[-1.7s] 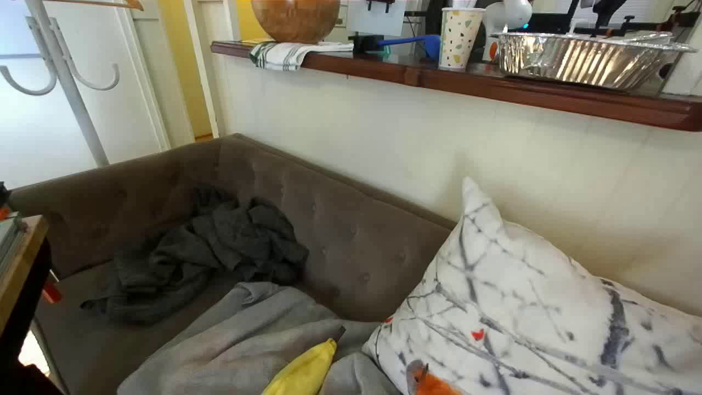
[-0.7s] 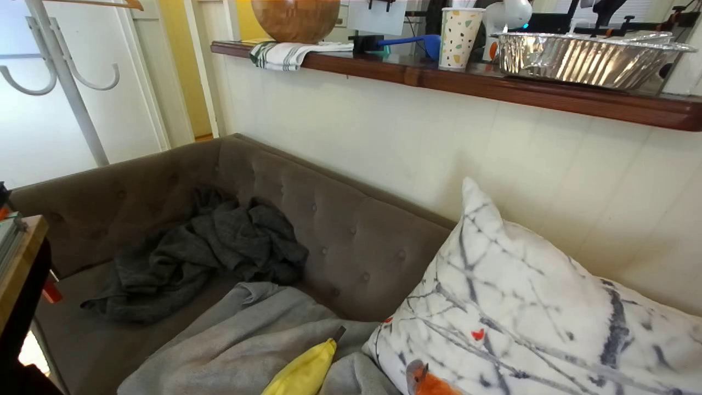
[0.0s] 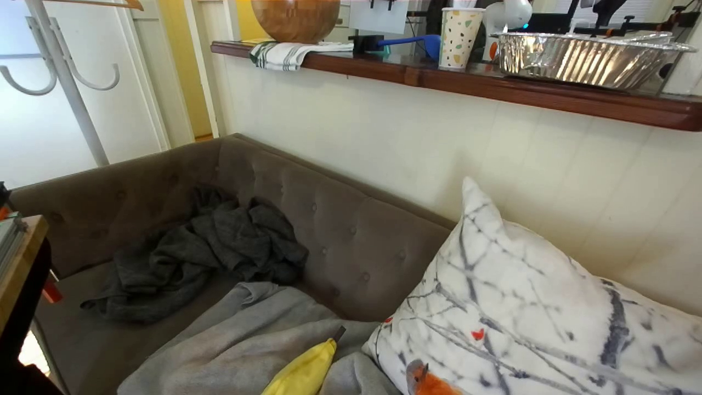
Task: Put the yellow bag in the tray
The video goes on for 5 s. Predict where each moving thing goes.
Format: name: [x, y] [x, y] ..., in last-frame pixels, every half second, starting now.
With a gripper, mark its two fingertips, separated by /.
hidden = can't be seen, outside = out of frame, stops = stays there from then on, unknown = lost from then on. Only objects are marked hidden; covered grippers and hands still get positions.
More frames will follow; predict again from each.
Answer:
gripper: outside [103, 37]/[141, 33] [195, 157]/[226, 137] [215, 220]/[247, 195] [226, 235]/[259, 211] [270, 295]/[302, 274] [283, 324]/[314, 304] [295, 334]/[324, 316] [310, 343]/[336, 326] [330, 340]/[354, 324] [323, 345]/[347, 334]

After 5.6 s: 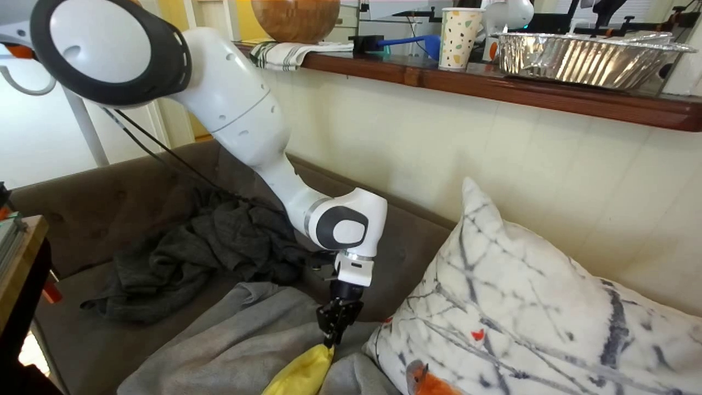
yellow banana-shaped bag: [299, 375] [299, 375] [309, 367] [335, 327] [347, 289] [339, 269] [368, 207] [414, 123] [451, 69] [481, 39] [510, 11]
gripper: [328, 348]/[336, 345] [329, 346]/[330, 346] [339, 340]/[341, 340] [349, 297]/[350, 296] [331, 254]/[332, 253] [326, 248]/[327, 247] [381, 148]/[382, 147] [445, 11]/[446, 10] [450, 13]/[451, 12] outside outside

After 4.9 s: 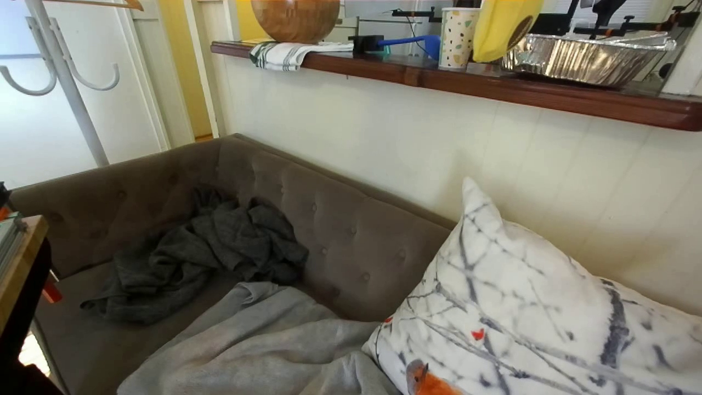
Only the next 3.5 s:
yellow banana-shaped bag: [507, 13] [530, 2] [553, 1] [574, 5] [573, 21] [573, 37] [573, 44] [573, 44]

